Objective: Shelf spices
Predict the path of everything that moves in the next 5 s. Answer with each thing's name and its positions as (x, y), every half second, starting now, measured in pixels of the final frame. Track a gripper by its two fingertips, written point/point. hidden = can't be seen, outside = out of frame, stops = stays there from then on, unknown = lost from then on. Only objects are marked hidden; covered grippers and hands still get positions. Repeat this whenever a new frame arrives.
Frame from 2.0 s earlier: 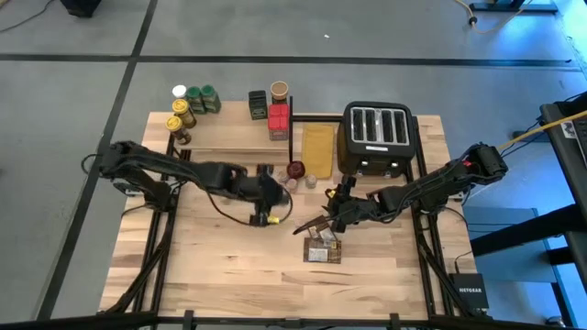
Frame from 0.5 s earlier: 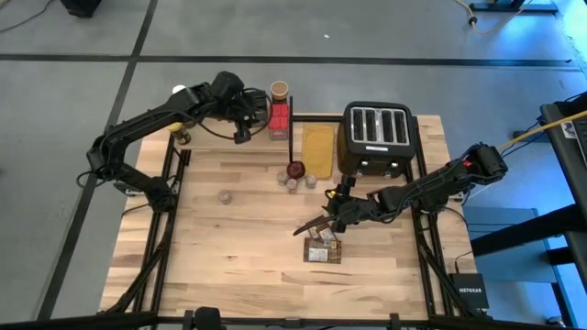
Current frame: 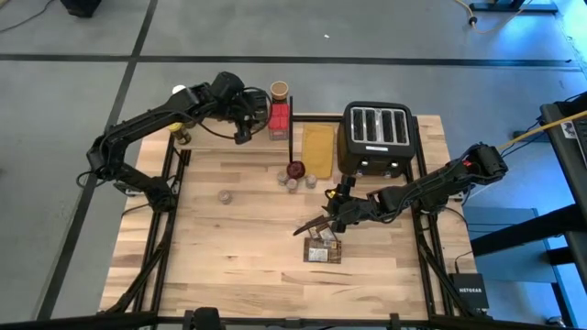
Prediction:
black spice tin: (260, 110) (259, 113) (259, 113) (253, 125) (252, 125) (255, 122) (258, 119) stops
robot's left gripper: (256, 113)/(258, 122) (255, 116)/(257, 125) (255, 111)/(257, 121) (231, 121)/(234, 130) (238, 135)/(238, 135) (248, 132)/(248, 132) (251, 128)/(251, 128) (255, 127)/(255, 128) (257, 127)/(258, 127) (256, 134)/(257, 135) (262, 163)/(262, 163)

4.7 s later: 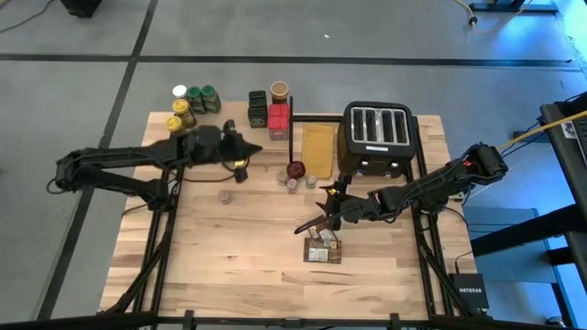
small silver-lidded spice jar: (311, 182) (311, 182) (311, 182) (311, 182) (311, 182) (311, 182) (311, 182) (311, 182) (311, 185) (302, 197) (288, 204)
robot's left gripper: (262, 147)/(262, 147) (262, 172)/(262, 172) stops
robot's right gripper: (316, 202)/(320, 188) (307, 195)/(311, 180) (307, 181)/(312, 167) (309, 186)/(313, 173) (307, 186)/(310, 175) (307, 183)/(310, 175) (307, 183)/(310, 175) (307, 183)/(310, 175) (307, 184)/(309, 176) (299, 203)/(299, 194) (276, 206)/(276, 198)

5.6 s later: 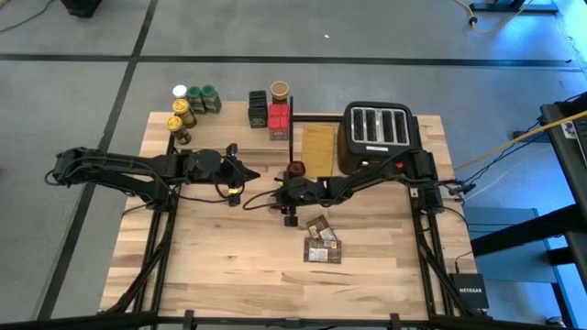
robot's left gripper: (260, 176)/(260, 176) (260, 176)/(260, 176) (260, 175)/(260, 176) (262, 173)/(262, 174) (262, 190)/(261, 201) (270, 202)/(270, 212) (274, 196)/(275, 206) (274, 192)/(277, 206) (276, 193)/(278, 206) (276, 192)/(278, 201) (259, 166)/(263, 175)
robot's right gripper: (271, 207)/(271, 198) (272, 208)/(272, 193) (290, 201)/(289, 186) (318, 207)/(319, 193) (321, 214)/(327, 201) (320, 212)/(326, 200) (321, 211)/(327, 199) (322, 209)/(328, 197) stops

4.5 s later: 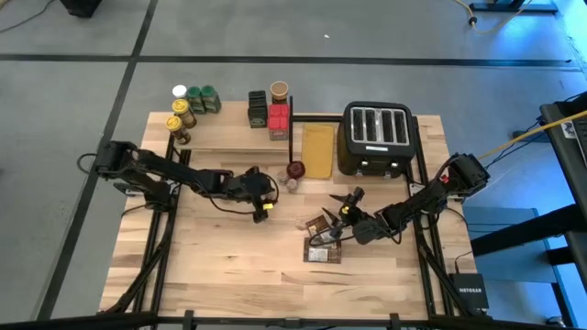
robot's left gripper: (276, 192)/(278, 201) (259, 166)/(263, 175) (230, 123)/(238, 129) (229, 109)/(237, 115) (229, 110)/(237, 116) (229, 104)/(239, 112) (234, 119)/(242, 128) (231, 126)/(238, 134) (222, 116)/(230, 123) (230, 122)/(238, 129) (236, 116)/(244, 122)

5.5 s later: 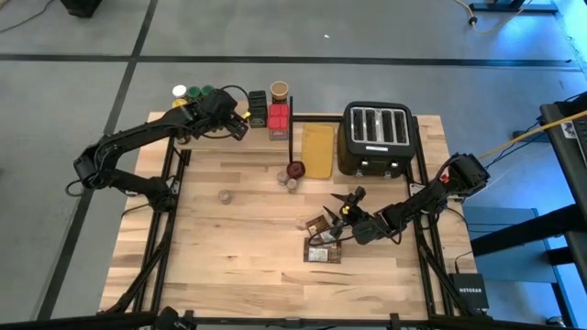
robot's left gripper: (230, 112)/(238, 118) (230, 111)/(238, 117) (257, 134)/(261, 144) (282, 174)/(284, 185) (282, 167)/(286, 180) (282, 168)/(287, 182) (282, 172)/(285, 186) (283, 175)/(286, 187) (288, 183)/(290, 192) (280, 174)/(283, 184) (237, 137)/(245, 144)

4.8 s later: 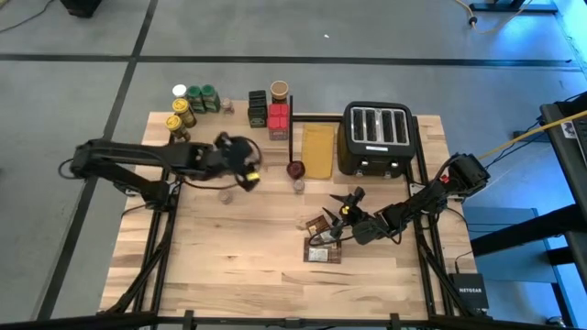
robot's left gripper: (255, 152)/(261, 161) (230, 123)/(239, 129) (235, 116)/(243, 122) (237, 112)/(246, 120) (237, 108)/(247, 116) (234, 104)/(244, 111) (235, 122)/(243, 130) (235, 115)/(244, 123) (233, 109)/(243, 116) (234, 108)/(244, 115) (239, 150)/(245, 161)

